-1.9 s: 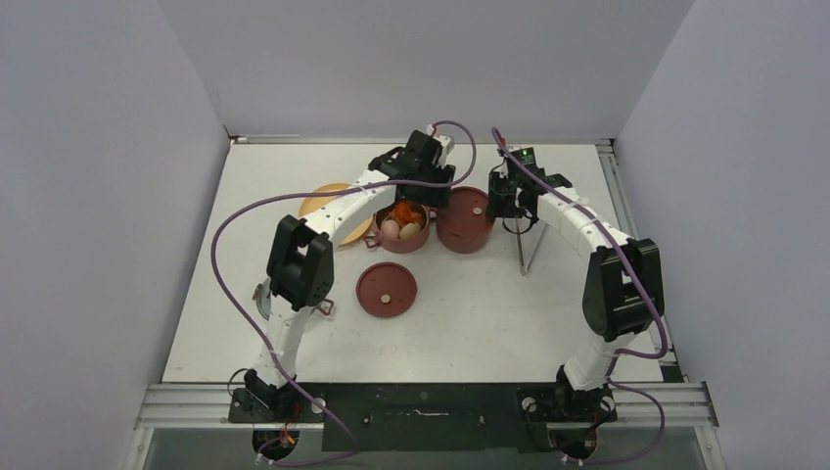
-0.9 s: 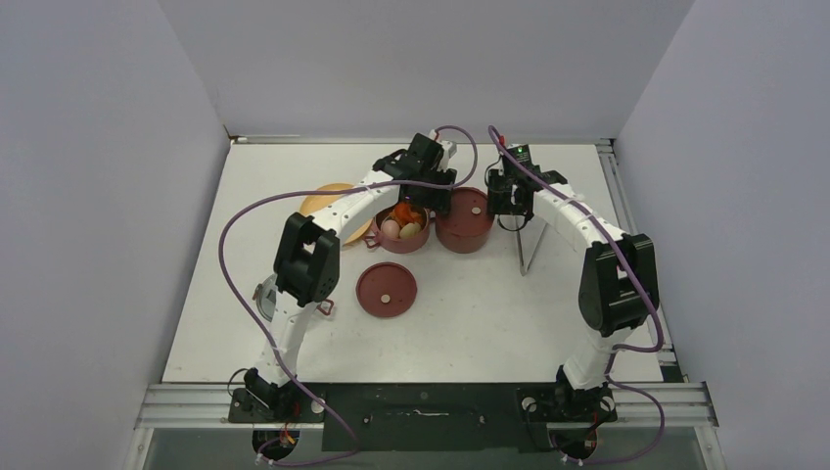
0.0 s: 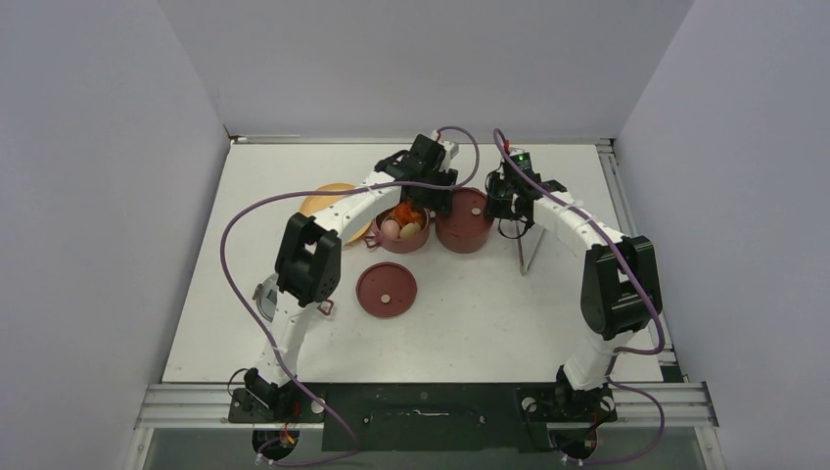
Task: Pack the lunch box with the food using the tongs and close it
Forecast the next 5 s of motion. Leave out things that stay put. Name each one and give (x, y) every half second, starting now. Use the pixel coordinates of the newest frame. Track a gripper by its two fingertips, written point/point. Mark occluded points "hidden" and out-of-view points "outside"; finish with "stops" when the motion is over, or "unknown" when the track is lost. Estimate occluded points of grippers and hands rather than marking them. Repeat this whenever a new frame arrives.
open red container with food: (402, 225) (402, 225) (402, 225) (402, 225) (402, 225) (402, 225) (406, 218) (403, 223) (398, 215) (420, 196) (454, 198)
robot's left gripper: (436, 208)/(450, 211) (434, 199)/(456, 205) (402, 180)/(435, 187) (355, 200)/(380, 198) (367, 185)/(383, 185) (380, 201)/(395, 203) (382, 203)/(385, 204) (377, 211)/(379, 211) (362, 210)/(364, 210) (384, 186)/(386, 186) (422, 190)/(424, 190)
robot's right gripper: (484, 213)/(495, 215) (485, 215)/(502, 217) (493, 188)/(518, 190) (490, 217)/(515, 220) (487, 228)/(511, 231) (488, 234)/(512, 237) (489, 234)/(514, 237) (491, 233)/(515, 236) (494, 231)/(519, 236) (510, 227)/(534, 234) (537, 226)/(561, 237)

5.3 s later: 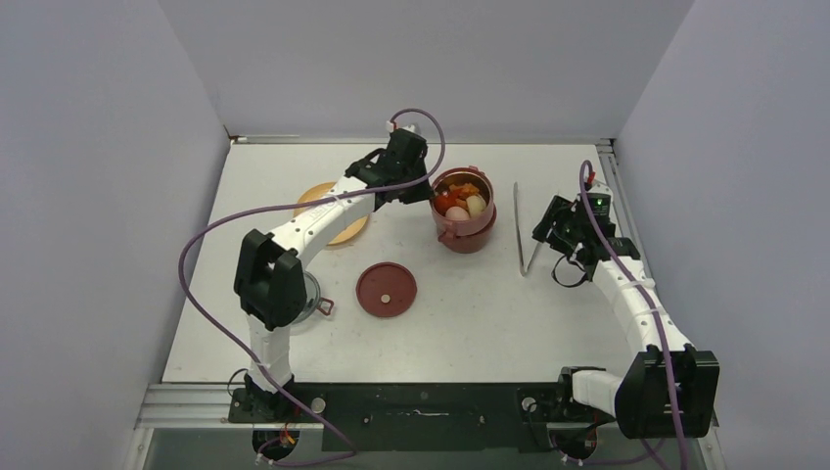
robot's left gripper: (430, 195)/(432, 195) (436, 195)/(438, 194) (438, 187)/(449, 184) (417, 189)/(448, 186) (417, 220)/(446, 220) (438, 229)/(460, 230) (436, 240)/(452, 240) (436, 242)/(449, 242) stops
robot's right gripper: (536, 231)/(560, 242) (538, 238)/(561, 250) (537, 239)/(561, 250) (524, 216)/(544, 226) (489, 203)/(509, 208) (486, 199)/(505, 204) (490, 196)/(510, 201) (494, 194)/(515, 199) (494, 195)/(515, 199) (494, 195)/(515, 199) (489, 203)/(502, 206)

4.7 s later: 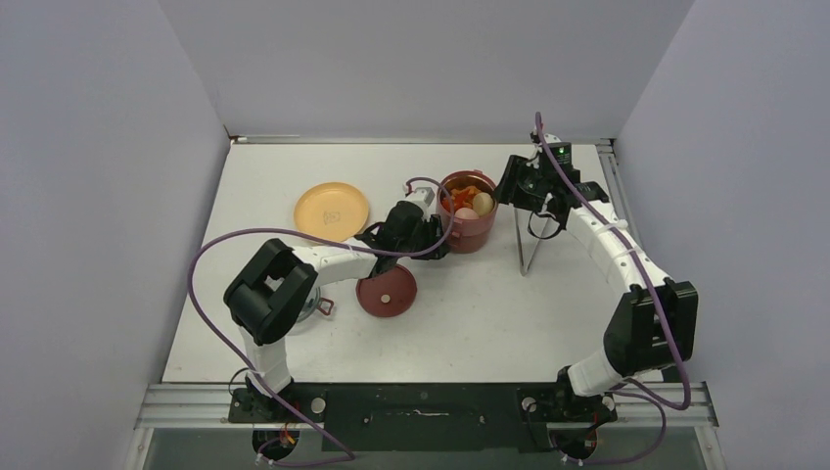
robot's left gripper: (436, 247)/(449, 247) (438, 245)/(450, 246) (441, 247)/(452, 247) (441, 246)/(452, 246) (437, 257)/(446, 256) (444, 253)/(453, 252) (452, 245)/(461, 245) (453, 245)/(462, 245) (453, 242)/(461, 243) (453, 239)/(462, 241) (445, 243)/(454, 244)

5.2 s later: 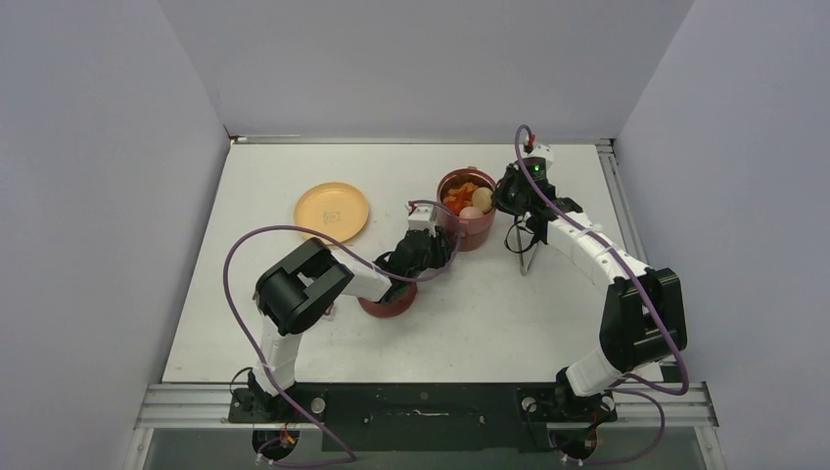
open red container with food: (467, 203) (464, 204) (460, 207) (454, 212) (450, 216) (453, 213) (454, 209) (454, 209) (456, 212) (450, 216) (451, 217)
red container with inner lid: (466, 219) (463, 221) (459, 224) (453, 228) (449, 232) (451, 229) (452, 226) (452, 226) (453, 228) (450, 233) (450, 234)
robot's left gripper: (442, 243)/(451, 244) (425, 233)/(446, 233) (397, 225)/(419, 222) (392, 217)/(415, 213) (404, 229)/(426, 224) (420, 226)/(441, 222) (412, 222)/(433, 218) (369, 211)/(393, 207) (351, 218)/(374, 215) (349, 222)/(371, 220) (363, 221)/(387, 222)
robot's right gripper: (493, 197)/(498, 199) (485, 202)/(496, 205) (479, 204)/(492, 208) (457, 226)/(473, 232) (459, 219)/(484, 227) (500, 198)/(527, 208) (492, 204)/(516, 207) (477, 195)/(493, 193) (483, 200)/(488, 200) (473, 219)/(484, 222) (471, 216)/(500, 224)

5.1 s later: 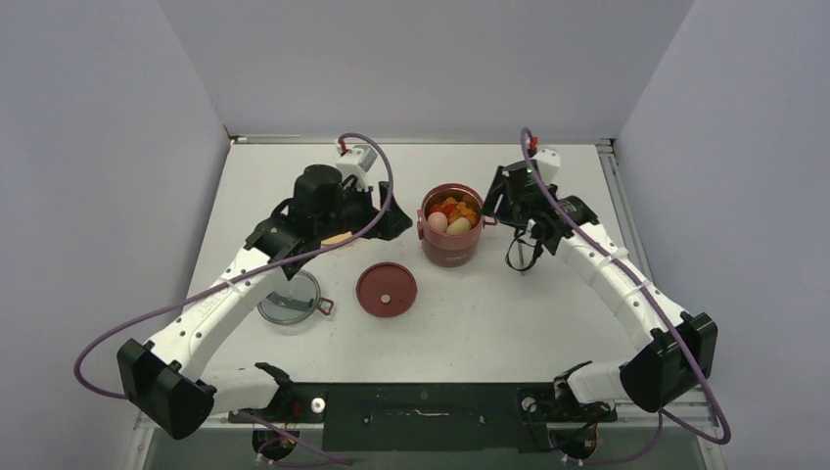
open red container with food: (451, 217) (451, 217) (451, 217) (451, 218) (445, 225) (434, 234) stops
red container with inner lid: (450, 234) (450, 234) (450, 234) (449, 235) (443, 243) (432, 252) stops
robot's left gripper: (385, 215)/(410, 220) (463, 211)/(489, 222) (477, 208)/(500, 217) (482, 219)/(487, 221) (469, 237)/(471, 238) (449, 250)/(457, 257) stops
robot's right gripper: (489, 205)/(519, 215) (539, 213)/(563, 227) (546, 224)/(569, 238) (548, 222)/(570, 236) (537, 231)/(558, 243) (495, 254)/(510, 262) (484, 252)/(495, 258) (479, 254)/(488, 260) stops

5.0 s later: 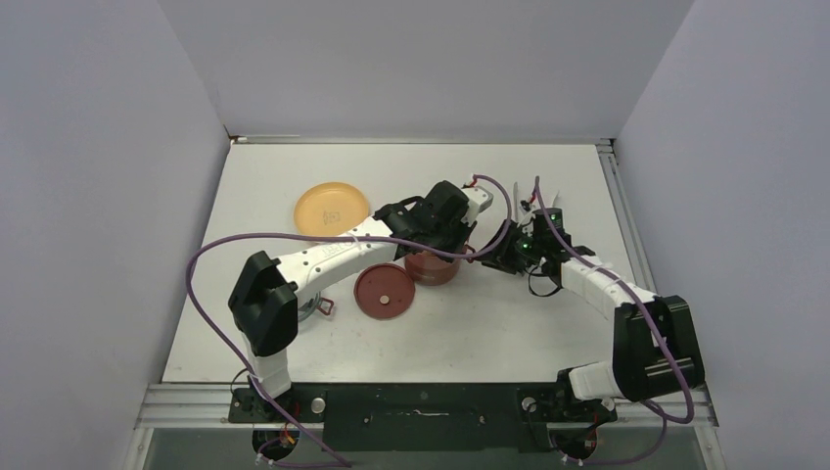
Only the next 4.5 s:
open red container with food: (434, 234) (434, 234) (432, 233) (429, 233) (426, 232) (424, 232) (422, 231) stops
robot's right gripper: (474, 257)/(482, 261) (469, 255)/(476, 259) (465, 252)/(472, 256) (460, 250)/(467, 254) (459, 252)/(464, 257) (458, 253)/(461, 257) (454, 251)/(456, 254) stops

